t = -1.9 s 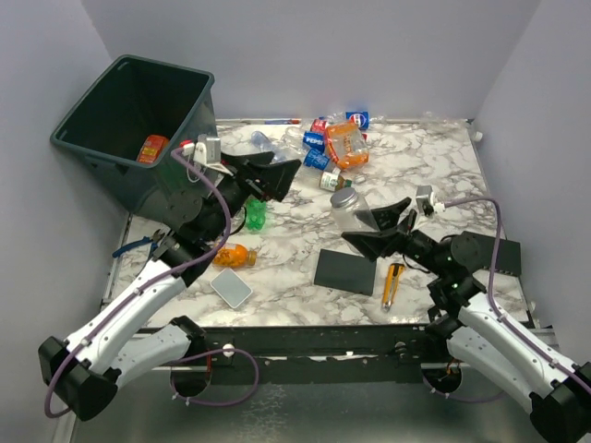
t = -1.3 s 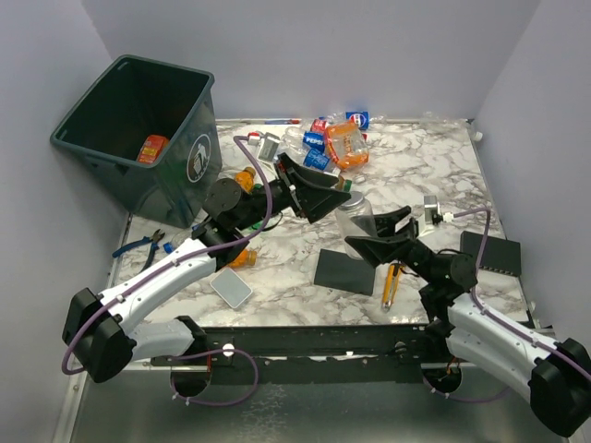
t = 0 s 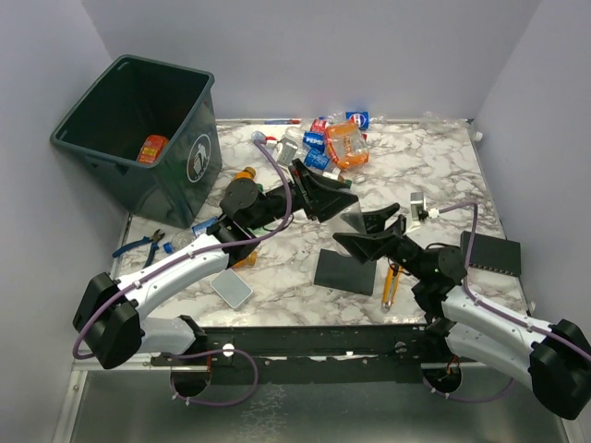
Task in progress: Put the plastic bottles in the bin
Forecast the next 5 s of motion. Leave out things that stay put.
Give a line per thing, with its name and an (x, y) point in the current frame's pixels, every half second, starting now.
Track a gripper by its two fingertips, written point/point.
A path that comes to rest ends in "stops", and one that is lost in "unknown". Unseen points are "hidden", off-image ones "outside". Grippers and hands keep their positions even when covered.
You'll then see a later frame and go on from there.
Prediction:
clear jar with silver lid: (348, 224) (345, 232) (343, 231) (341, 230) (341, 228) (342, 227) (334, 212) (311, 174) (289, 135) hidden (139, 100)
robot's left gripper: (350, 188)/(358, 197) (354, 193)/(361, 202) (354, 198)/(360, 210) (348, 193)/(358, 207) (346, 192)/(357, 206) (340, 193)/(354, 211) (342, 194)/(350, 205) (339, 193)/(348, 204) (318, 147)/(333, 157) (143, 56)/(169, 49) (122, 78)/(141, 69)
robot's right gripper: (335, 233)/(340, 215) (328, 232)/(337, 208) (326, 244)/(337, 219) (326, 241)/(332, 224) (325, 239)/(333, 217) (325, 239)/(333, 217) (325, 240)/(332, 219) (322, 242)/(331, 216) (340, 230)/(352, 203) (356, 234)/(374, 216) (352, 237)/(370, 226)

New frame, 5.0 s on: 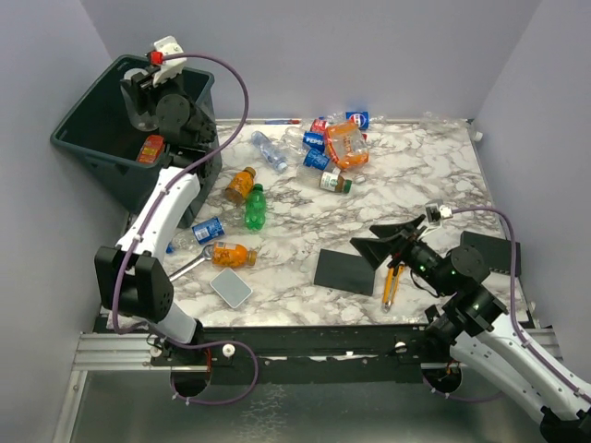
clear jar with silver lid: (139, 100) (145, 155) stops
green plastic bottle: (256, 208) (256, 208) (256, 208) (256, 208) (256, 208) (256, 210) (277, 209) (320, 213) (340, 222) (339, 229) (338, 230)
robot's left gripper: (122, 79)/(141, 69) (147, 64)/(191, 46) (251, 169)/(286, 174) (213, 211)/(246, 208) (198, 215)/(232, 208) (199, 215)/(233, 208) (201, 214)/(234, 207) (252, 185)/(282, 186) (326, 183)/(343, 191) (339, 195)/(351, 203) (343, 198)/(349, 201)
robot's right gripper: (352, 237)/(370, 226) (350, 227)/(371, 220) (338, 220)/(364, 219) (282, 220)/(303, 222) (255, 201)/(275, 208) (249, 212)/(263, 217) (271, 225)/(280, 226) (325, 225)/(333, 218) (339, 239)/(347, 230) (336, 242)/(344, 232) (331, 247)/(346, 229)

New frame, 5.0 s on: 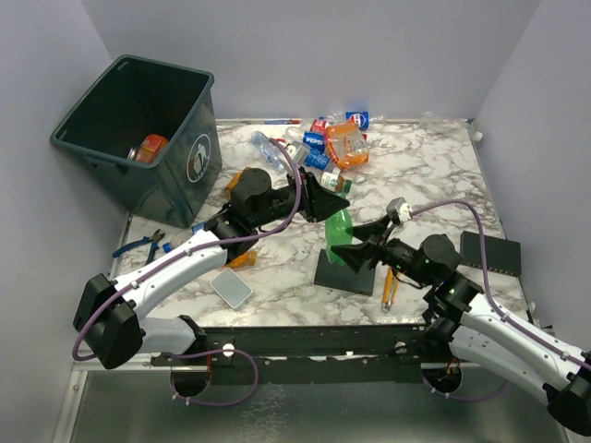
green plastic bottle: (338, 230) (331, 221) (294, 167) (176, 110) (139, 93) (151, 102) hidden hidden hidden hidden hidden
robot's left gripper: (343, 198)/(349, 201) (332, 187)/(339, 191) (285, 136)/(296, 139) (149, 68)/(163, 63) (128, 68)/(139, 63) (134, 82)/(156, 70) (161, 70)/(206, 54) (253, 161)/(289, 171) (232, 200)/(267, 202) (217, 201)/(253, 200) (218, 202)/(253, 201)
robot's right gripper: (332, 246)/(345, 229) (333, 235)/(350, 215) (360, 220)/(381, 206) (354, 227)/(378, 223) (357, 235)/(378, 233) (357, 237)/(380, 236) (361, 229)/(387, 225) (349, 225)/(378, 222) (305, 248)/(327, 242) (303, 213)/(327, 212) (338, 179)/(360, 190)

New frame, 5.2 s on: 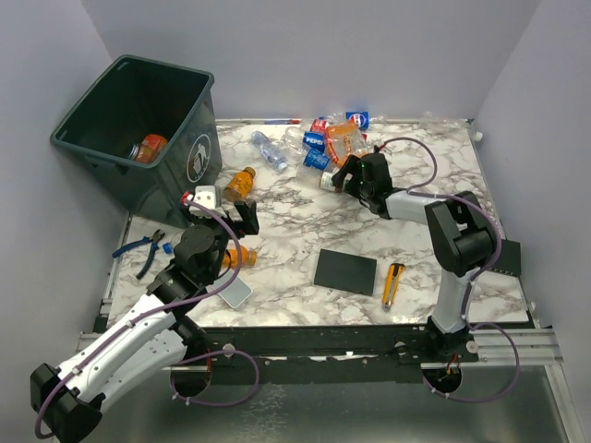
clear coffee bottle with green cap: (324, 180) (317, 180) (313, 183) (311, 186) (310, 185) (312, 186) (326, 213) (328, 225) (328, 228) (332, 230) (336, 228)
robot's left gripper: (219, 202)/(254, 201) (220, 202)/(255, 202) (222, 203)/(257, 203) (222, 203)/(257, 203) (223, 204)/(258, 203) (227, 201)/(262, 203) (287, 204)/(305, 237) (312, 197)/(314, 228) (322, 209)/(321, 226) (325, 214)/(329, 232) (341, 231)/(348, 249)
robot's right gripper: (334, 177)/(355, 188) (323, 191)/(339, 198) (322, 183)/(348, 184) (310, 195)/(330, 189) (313, 204)/(323, 200) (321, 207)/(332, 204) (344, 237)/(355, 234) (344, 248)/(353, 245) (341, 246)/(349, 242) (342, 234)/(356, 221) (378, 219)/(397, 198)

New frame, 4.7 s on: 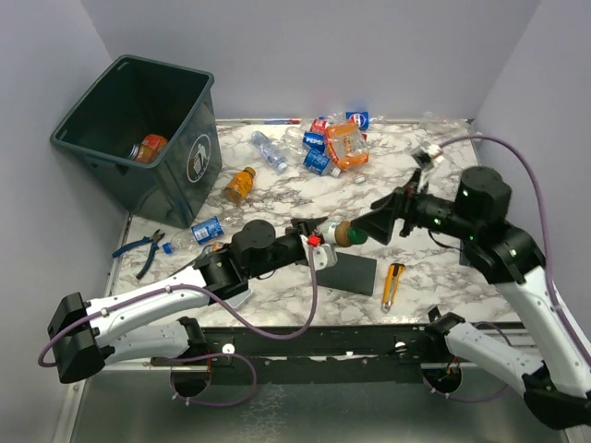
clear coffee bottle with green cap: (334, 232) (337, 225) (336, 221) (341, 221) (343, 228) (345, 236) (345, 237) (344, 236) (271, 122) (164, 84) (155, 134)
robot's left gripper: (329, 221)/(335, 241) (347, 229)/(353, 246) (352, 227)/(357, 242) (353, 229)/(360, 247) (294, 187)/(316, 212) (345, 186)/(367, 210) (351, 198)/(360, 207) (352, 203)/(361, 212) (302, 114)/(320, 121) (142, 44)/(162, 38) (123, 73)/(159, 56)
robot's right gripper: (353, 221)/(371, 206) (367, 224)/(383, 204) (347, 217)/(353, 196) (332, 218)/(335, 207) (344, 228)/(350, 214) (334, 234)/(339, 221) (334, 236)/(338, 222) (333, 239)/(339, 221) (346, 226)/(357, 202) (347, 240)/(364, 231) (347, 250)/(364, 242)

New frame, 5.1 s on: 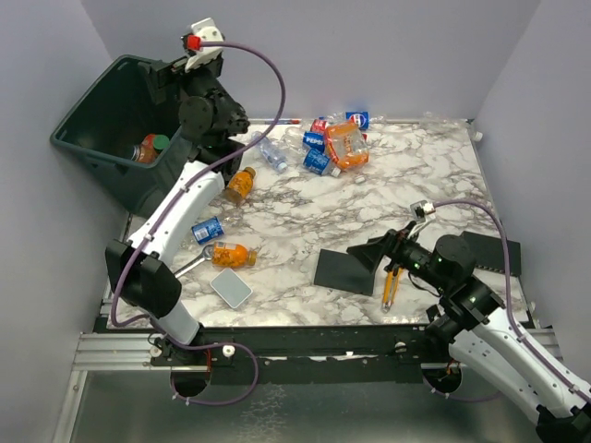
large crushed orange-label bottle: (346, 146) (346, 146) (346, 145) (345, 143) (345, 141) (339, 141) (331, 173) (328, 219) (331, 222) (335, 225) (340, 227)
robot's left gripper: (140, 62)/(181, 45) (274, 123)/(316, 136) (258, 206)/(292, 219) (255, 213)/(289, 225) (256, 213)/(289, 225) (254, 213)/(288, 224) (253, 199)/(287, 216) (286, 203)/(294, 237) (320, 198)/(318, 229) (333, 209)/(330, 227) (332, 217)/(330, 229)
robot's right gripper: (349, 247)/(367, 240) (349, 221)/(374, 216) (358, 184)/(381, 193) (348, 178)/(369, 180) (352, 173)/(364, 173) (358, 180)/(366, 181) (350, 207)/(358, 206) (357, 245)/(364, 243) (360, 249)/(367, 247) (362, 250)/(368, 248) (356, 236)/(378, 226)

